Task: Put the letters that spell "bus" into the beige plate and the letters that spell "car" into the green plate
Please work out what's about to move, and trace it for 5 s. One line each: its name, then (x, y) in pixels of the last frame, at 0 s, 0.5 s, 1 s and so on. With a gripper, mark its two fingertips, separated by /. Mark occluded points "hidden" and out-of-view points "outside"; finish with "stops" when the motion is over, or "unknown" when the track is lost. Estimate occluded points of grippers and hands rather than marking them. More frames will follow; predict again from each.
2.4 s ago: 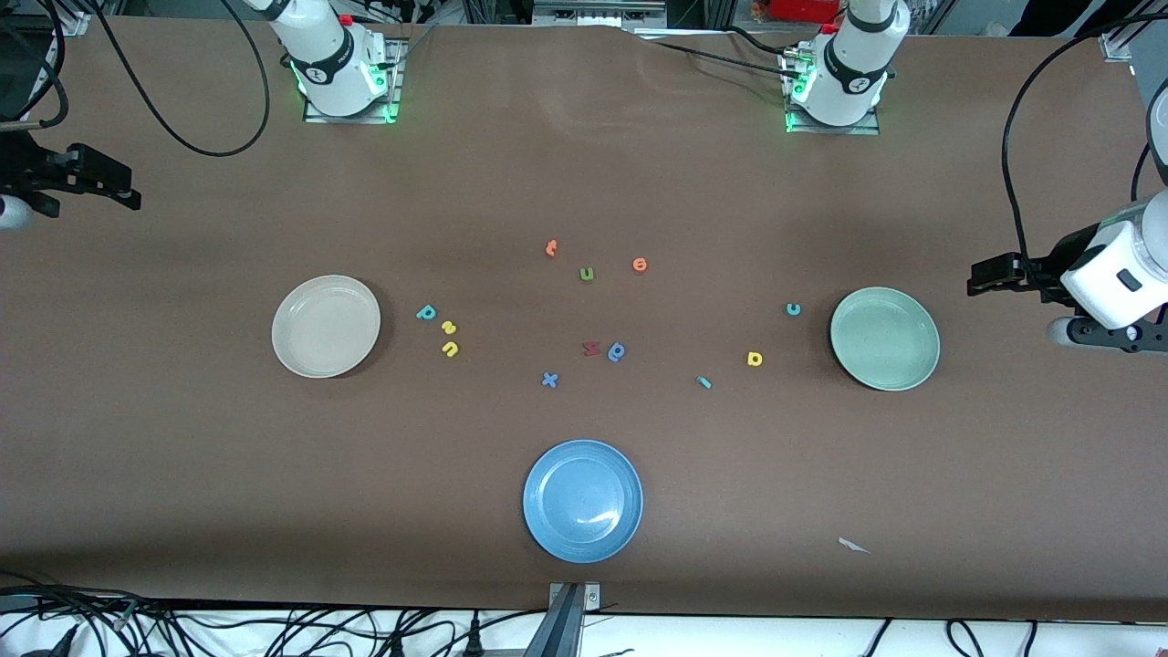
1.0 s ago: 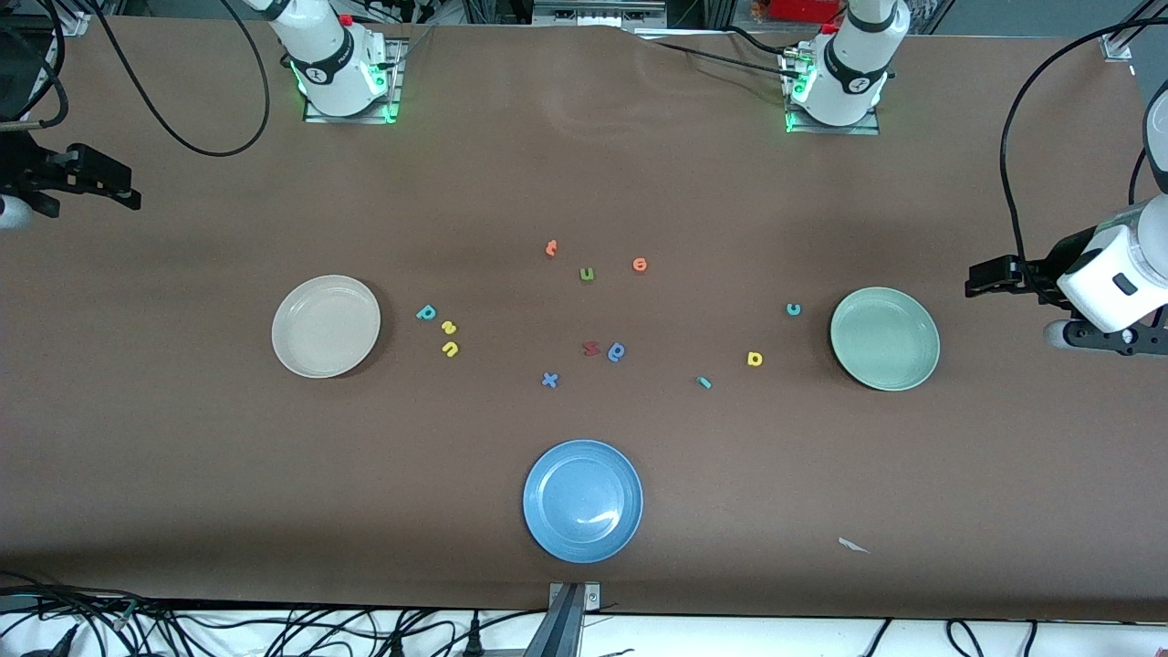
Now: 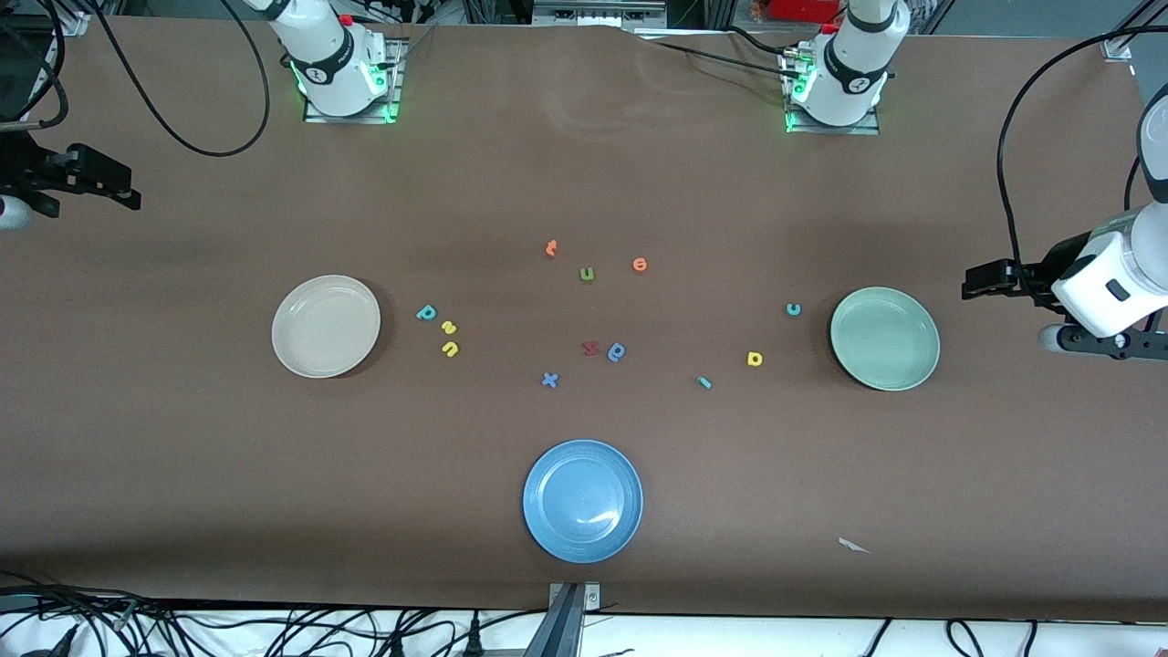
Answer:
robot's left gripper: (963, 292)/(1029, 298) (958, 292)/(1022, 298) (892, 307)/(949, 308) (827, 322)/(878, 317) (789, 325)/(833, 316) (783, 321)/(816, 313) (776, 312)/(806, 304) (778, 308)/(803, 302) (783, 308)/(795, 305) (790, 318)/(803, 314) (853, 329)/(866, 327)
robot's right gripper: (61, 210)/(136, 203) (62, 210)/(136, 204) (66, 215)/(139, 208) (101, 243)/(170, 235) (169, 283)/(233, 270) (236, 300)/(298, 287) (268, 318)/(326, 305) (315, 325)/(369, 314) (358, 321)/(408, 315) (380, 315)/(427, 310) (400, 314)/(445, 308)

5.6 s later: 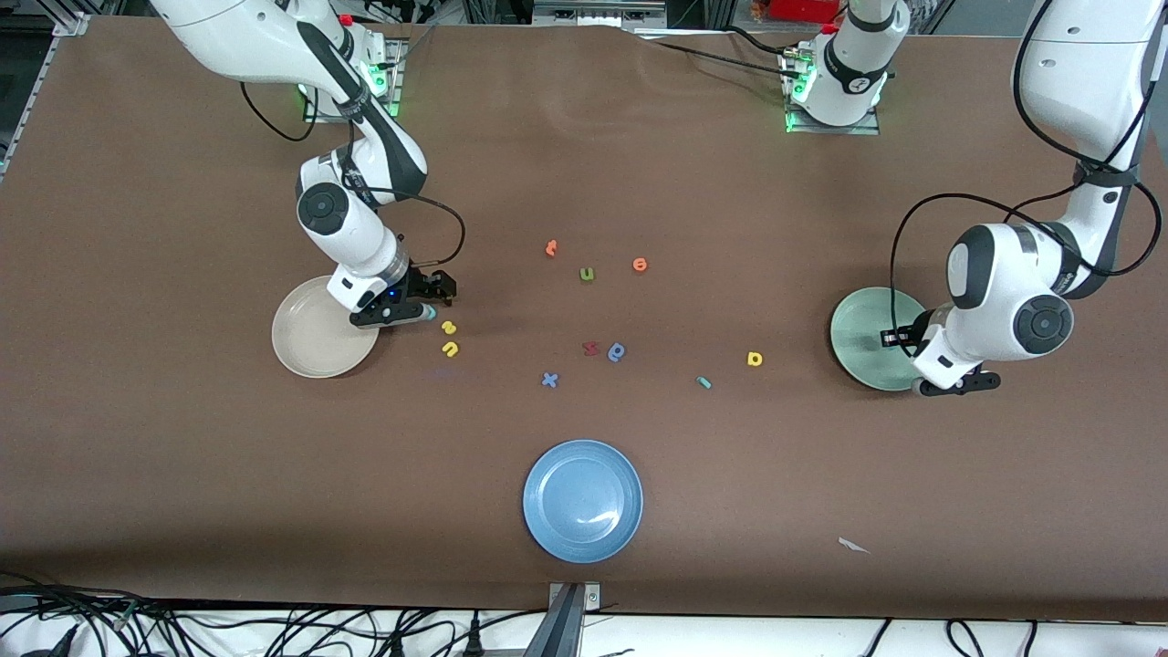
robot's left gripper: (885, 336)/(903, 334) (872, 354)/(918, 347) (808, 356)/(852, 342) (768, 367)/(808, 352) (752, 368)/(791, 354) (744, 365)/(782, 352) (740, 362)/(778, 349) stops
robot's right gripper: (403, 310)/(447, 303) (403, 311)/(446, 304) (401, 318)/(443, 311) (406, 318)/(448, 311) (418, 316)/(457, 307) (423, 317)/(454, 310) (431, 317)/(447, 313) (428, 315)/(441, 312) (417, 307)/(428, 305) (407, 308)/(442, 301) (418, 310)/(451, 302)

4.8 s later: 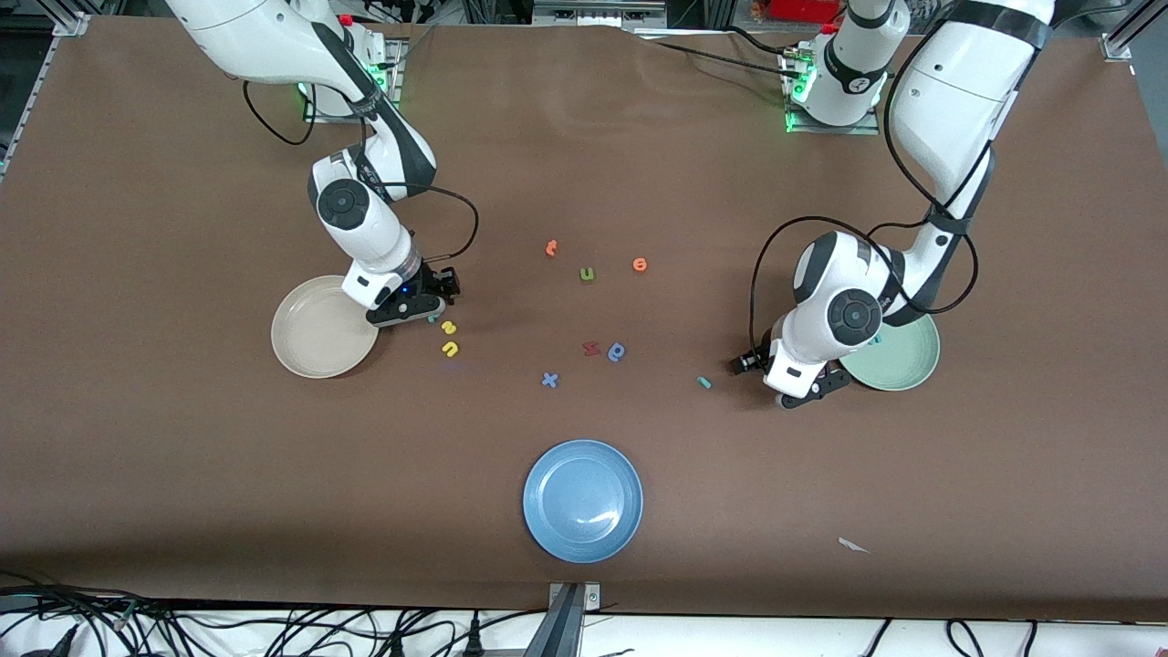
teal letter b: (433, 312) (433, 312) (433, 312) hidden hidden hidden (338, 327) stops
robot's left gripper: (740, 364)/(774, 350) (748, 363)/(766, 355) (750, 363)/(764, 357) (785, 360)/(800, 355) (863, 330)/(879, 328) (863, 328)/(893, 325) (802, 344)/(847, 330) (793, 362)/(834, 339) (766, 372)/(803, 341) (708, 390)/(739, 357) (701, 392)/(725, 360)
robot's right gripper: (416, 310)/(450, 302) (418, 311)/(444, 305) (423, 312)/(442, 308) (426, 312)/(439, 309) (409, 306)/(423, 303) (341, 318)/(355, 315) (318, 321)/(349, 312) (365, 316)/(399, 310) (417, 327)/(450, 324) (429, 331)/(460, 328) (438, 330)/(467, 327)

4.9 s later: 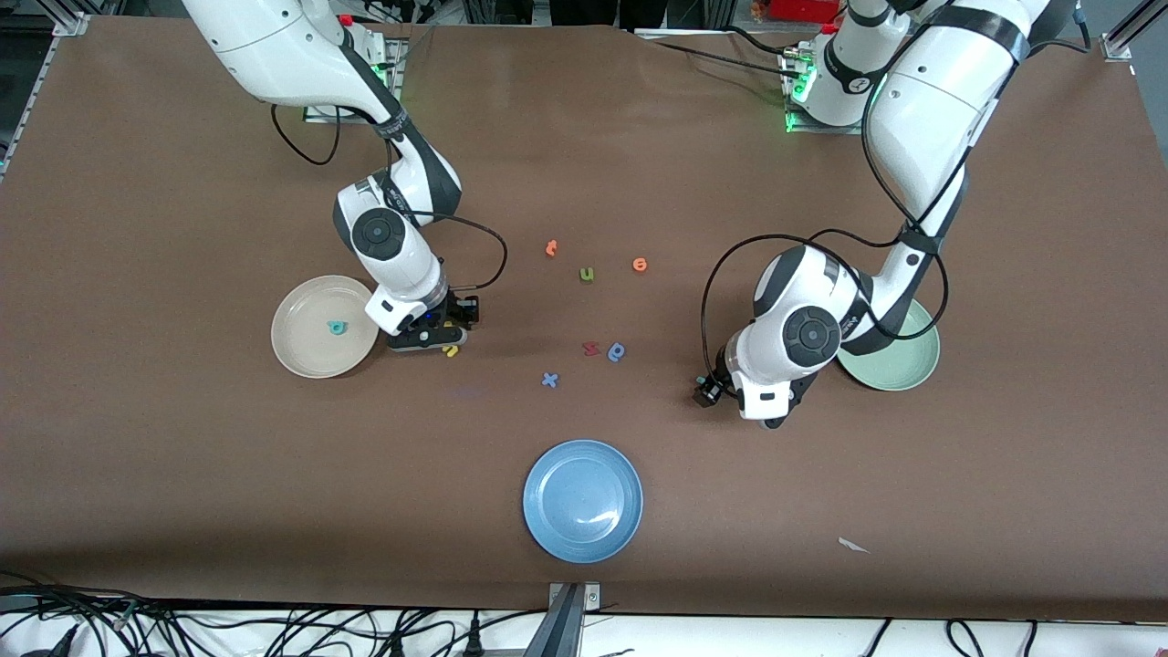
yellow letter s: (449, 327) (449, 327) (449, 327) (449, 327) hidden (363, 328) (366, 328) (367, 328) hidden hidden hidden
teal letter r: (703, 381) (703, 381) hidden hidden hidden hidden hidden hidden (902, 338) stops
robot's left gripper: (701, 389)/(727, 357) (696, 392)/(717, 362) (697, 387)/(712, 366) (698, 386)/(710, 369) (702, 381)/(704, 377) (752, 389)/(755, 385) (849, 346)/(854, 344) (914, 331)/(919, 330) (902, 333)/(928, 328) (915, 352)/(966, 344) (963, 350)/(1023, 341)
robot's right gripper: (438, 330)/(467, 327) (441, 331)/(461, 329) (445, 331)/(459, 329) (435, 326)/(449, 324) (360, 334)/(374, 331) (342, 331)/(361, 326) (337, 330)/(373, 323) (388, 331)/(424, 326) (430, 351)/(466, 347) (437, 355)/(471, 351) (440, 353)/(467, 350)

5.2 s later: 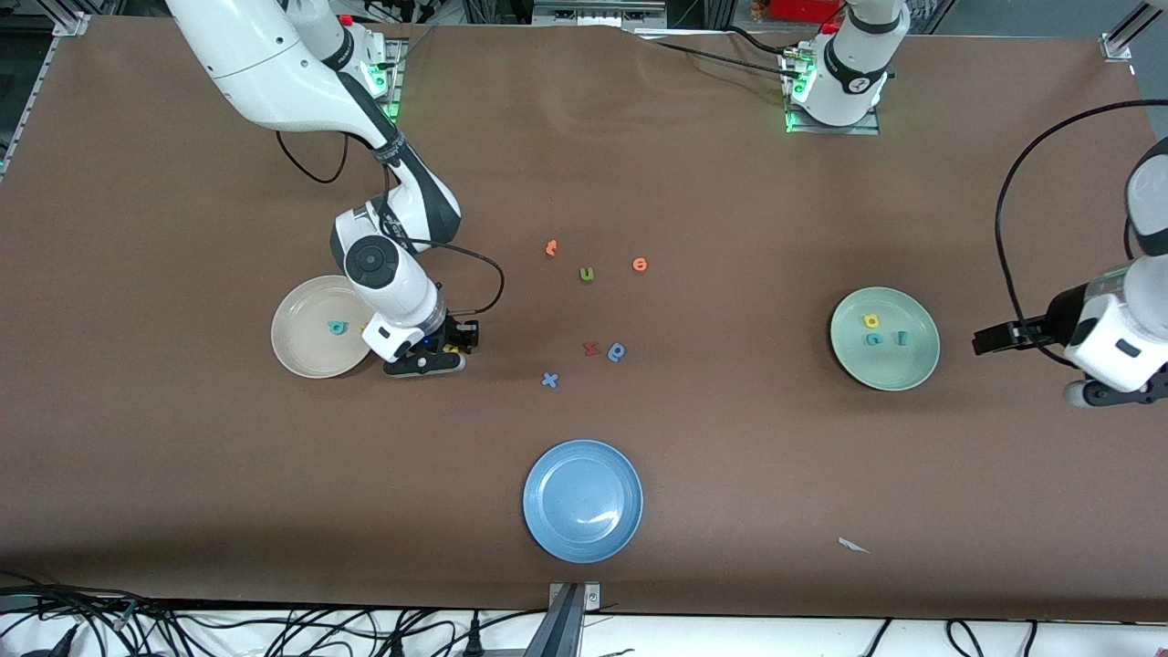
yellow letter u: (451, 349) hidden hidden hidden hidden (319, 350) stops
robot's left gripper: (977, 345)/(1039, 336) (998, 335)/(1065, 327) (997, 322)/(1067, 316) (1004, 303)/(1075, 301) (1004, 302)/(1076, 302) (996, 299)/(1068, 300) (962, 294)/(1034, 300) stops
robot's right gripper: (442, 354)/(466, 351) (448, 352)/(463, 351) (435, 345)/(451, 343) (352, 338)/(368, 335) (308, 331)/(337, 325) (281, 322)/(333, 310) (248, 312)/(305, 301) (217, 303)/(279, 293) (181, 288)/(247, 279) (154, 268)/(224, 261) (107, 248)/(184, 243)

